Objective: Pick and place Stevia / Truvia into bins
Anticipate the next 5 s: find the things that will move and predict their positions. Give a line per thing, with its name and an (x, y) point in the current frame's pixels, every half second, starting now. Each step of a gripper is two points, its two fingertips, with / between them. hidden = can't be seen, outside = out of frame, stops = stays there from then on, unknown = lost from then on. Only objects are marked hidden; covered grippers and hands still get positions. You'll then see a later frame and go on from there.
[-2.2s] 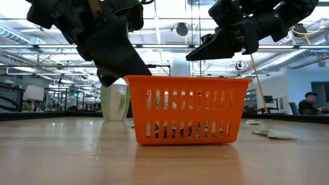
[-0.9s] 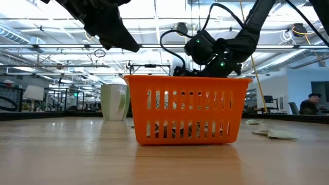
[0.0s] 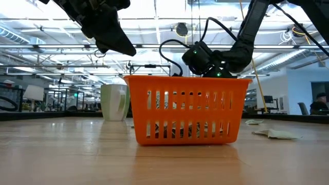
robot's left gripper: (136, 53)/(135, 52) (135, 54)/(135, 53) (136, 55)/(136, 54) (135, 55)/(135, 54) (135, 55)/(135, 54) (135, 55)/(135, 54) (135, 55)/(136, 54) (136, 55)/(136, 54) (141, 50)/(141, 49) (139, 51)/(139, 49) (131, 64)/(130, 63)
robot's right gripper: (177, 124)/(177, 124) (175, 88)/(175, 88) (198, 73)/(198, 73) (192, 83)/(188, 83) (232, 73)/(231, 71) (253, 114)/(252, 111) (249, 118)/(250, 117) (218, 42)/(217, 43) (192, 48)/(191, 49) (181, 70)/(177, 74) (179, 62)/(172, 66)

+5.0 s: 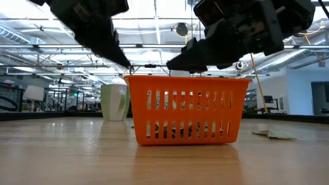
white sweetener packet: (141, 126) (141, 126) (142, 122) (149, 101) (155, 79) hidden hidden hidden hidden hidden hidden
white sweetener packet: (277, 134) (277, 134) (277, 134) (277, 134) (277, 134) (277, 134) (277, 134) (277, 134) (268, 133) hidden (211, 35)
robot's left gripper: (131, 64)/(130, 63) (134, 103)/(134, 105) (138, 126)/(139, 129) (142, 90)/(142, 90) (150, 52)/(150, 52) (150, 72)/(150, 67) (152, 74)/(151, 68) (158, 76)/(158, 71) (162, 77)/(162, 73) (160, 79)/(160, 76) (161, 50)/(161, 45)
robot's right gripper: (179, 62)/(172, 66) (172, 66)/(168, 69) (172, 67)/(167, 70) (172, 69)/(168, 71) (172, 66)/(168, 68) (174, 65)/(171, 67) (267, 61)/(250, 68) (280, 104)/(258, 104) (272, 133)/(254, 130) (253, 125)/(250, 124) (209, 37)/(209, 38)

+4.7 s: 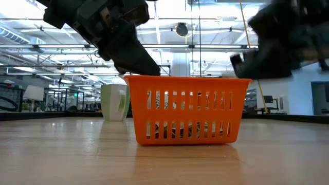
white sweetener packet: hidden hidden hidden hidden hidden hidden (297, 89) (211, 14) hidden hidden hidden
robot's left gripper: (161, 74)/(160, 70) (160, 44)/(160, 40) (154, 55)/(154, 51) (152, 56)/(152, 53) (154, 59)/(155, 56) (156, 61)/(156, 59) (154, 63)/(155, 61) (155, 62)/(155, 60) (154, 61)/(154, 59) (152, 59)/(152, 56) (152, 59)/(152, 56)
robot's right gripper: (233, 84)/(233, 84) (195, 50)/(195, 50) (188, 66)/(182, 66) outside/(310, 80) outside outside (298, 86)/(298, 86) (202, 24)/(202, 25) (186, 59)/(180, 63) (306, 63)/(286, 74) outside/(327, 130)

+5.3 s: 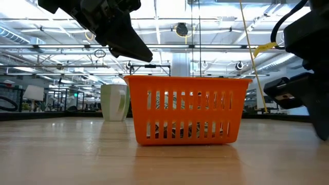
robot's left gripper: (152, 59)/(152, 56) (150, 62)/(150, 59) (154, 60)/(154, 57) (154, 61)/(154, 58) (140, 58)/(139, 55) (84, 24)/(82, 19) (75, 11)/(71, 5) (64, 7)/outside (61, 10)/(52, 3) (60, 26)/(52, 19) (64, 44)/(57, 39)
robot's right gripper: outside/(320, 129) outside (213, 35)/(213, 35) (204, 58)/(201, 59) (211, 34)/(203, 36) outside outside outside (275, 12)/(268, 19) (275, 15)/(268, 21) (275, 15)/(268, 22)

